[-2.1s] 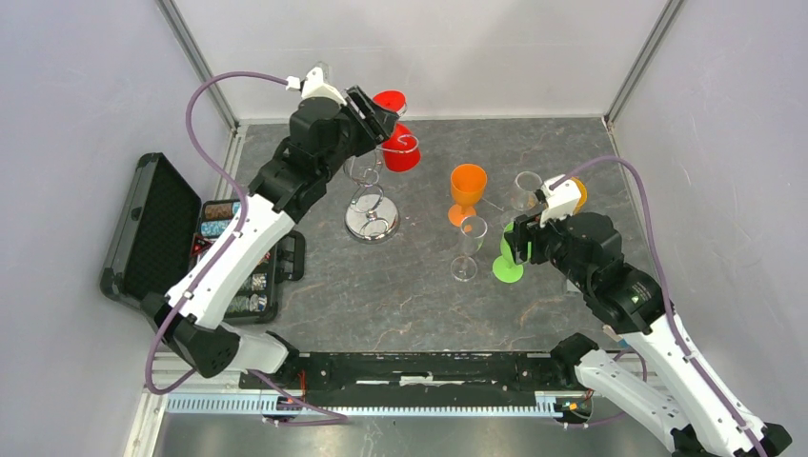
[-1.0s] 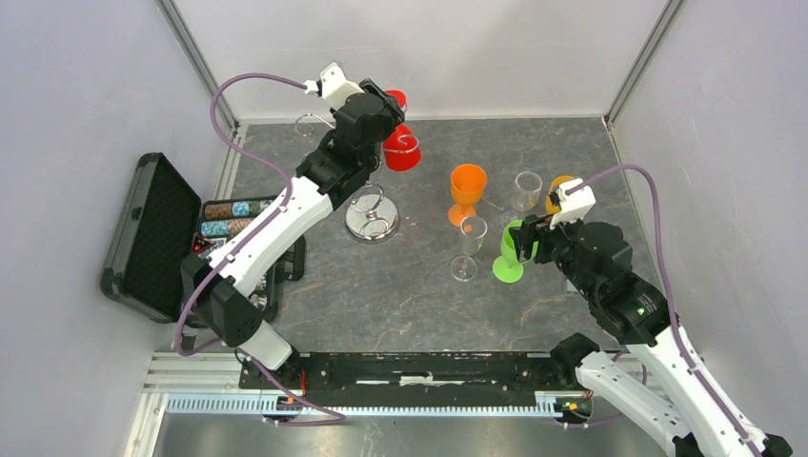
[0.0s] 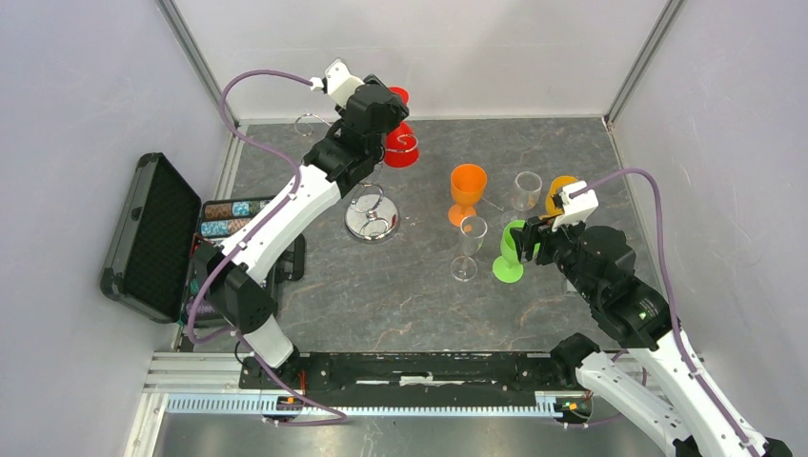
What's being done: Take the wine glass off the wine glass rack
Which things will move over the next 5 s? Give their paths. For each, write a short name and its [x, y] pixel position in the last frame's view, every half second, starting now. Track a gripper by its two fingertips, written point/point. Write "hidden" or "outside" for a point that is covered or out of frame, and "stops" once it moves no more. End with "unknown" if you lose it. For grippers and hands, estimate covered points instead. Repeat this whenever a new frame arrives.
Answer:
red wine glass: [399, 130] [395, 128] [392, 125] [388, 121] [386, 118] [396, 116] [392, 123] [371, 117] [378, 104] [416, 92] [455, 101]
robot's left gripper: [381, 109]/[397, 96] [387, 107]/[393, 102] [387, 102]/[391, 99] [390, 96]/[390, 96] [386, 91]/[386, 91] [400, 97]/[400, 97] [397, 105]/[397, 105] [371, 95]/[371, 95] [378, 83]/[378, 83] [410, 71]/[410, 71] [438, 77]/[438, 77]
robot's right gripper: [512, 227]/[541, 218] [512, 228]/[540, 219] [512, 229]/[539, 220] [511, 229]/[539, 221] [511, 229]/[539, 220] [511, 228]/[539, 220] [509, 230]/[537, 221] [508, 229]/[535, 221] [506, 228]/[534, 220] [502, 229]/[535, 220] [495, 217]/[526, 207]

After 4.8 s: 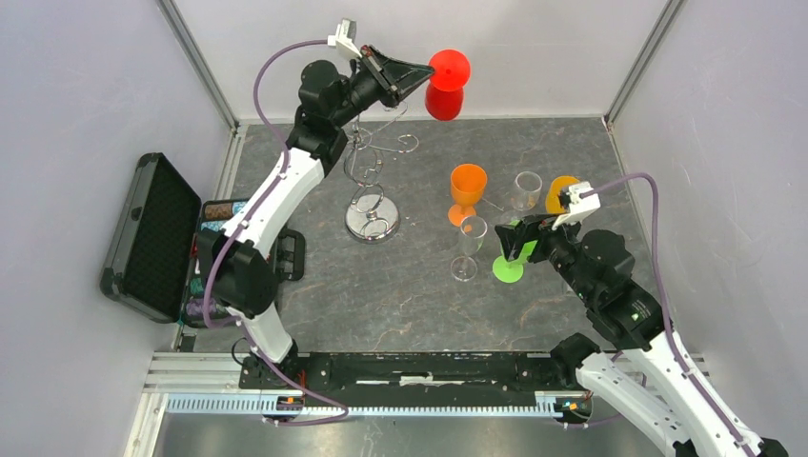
red wine glass: [446, 86] [469, 127] [483, 156] [488, 166] [499, 164] [534, 150] [578, 172] [580, 223] [573, 241] [568, 247] [563, 254]
robot's left gripper: [433, 69]/[433, 69] [437, 97]/[437, 97] [438, 130]/[438, 130] [430, 133]/[430, 133] [432, 135]/[427, 130] [424, 166]/[400, 146] [399, 196]/[417, 195] [378, 210]/[405, 214] [365, 211]/[394, 214] [360, 210]/[390, 213] [356, 208]/[386, 211]
robot's right gripper: [497, 224]/[532, 215] [496, 207]/[516, 198] [503, 200]/[511, 191] [517, 208]/[515, 196] [511, 198]/[511, 198] [537, 174]/[537, 174] [563, 195]/[563, 195] [581, 240]/[581, 240] [556, 267]/[556, 267] [551, 266]/[551, 266] [552, 259]/[553, 259]

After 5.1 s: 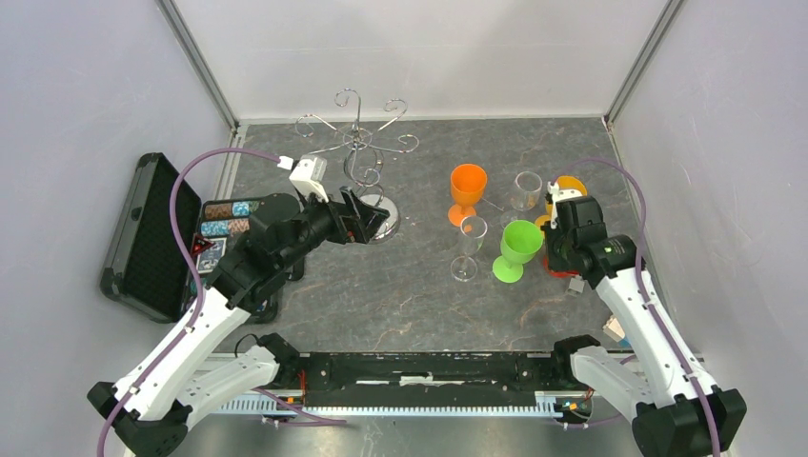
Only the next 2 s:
robot's left gripper: [356, 208]/[386, 211] [355, 207]/[385, 210] [350, 209]/[381, 211] [315, 208]/[350, 212] [246, 226]/[287, 221]
robot's right gripper: [551, 260]/[554, 260] [551, 255]/[562, 254] [553, 236]/[570, 235] [584, 210]/[627, 213] [673, 235]/[731, 258]

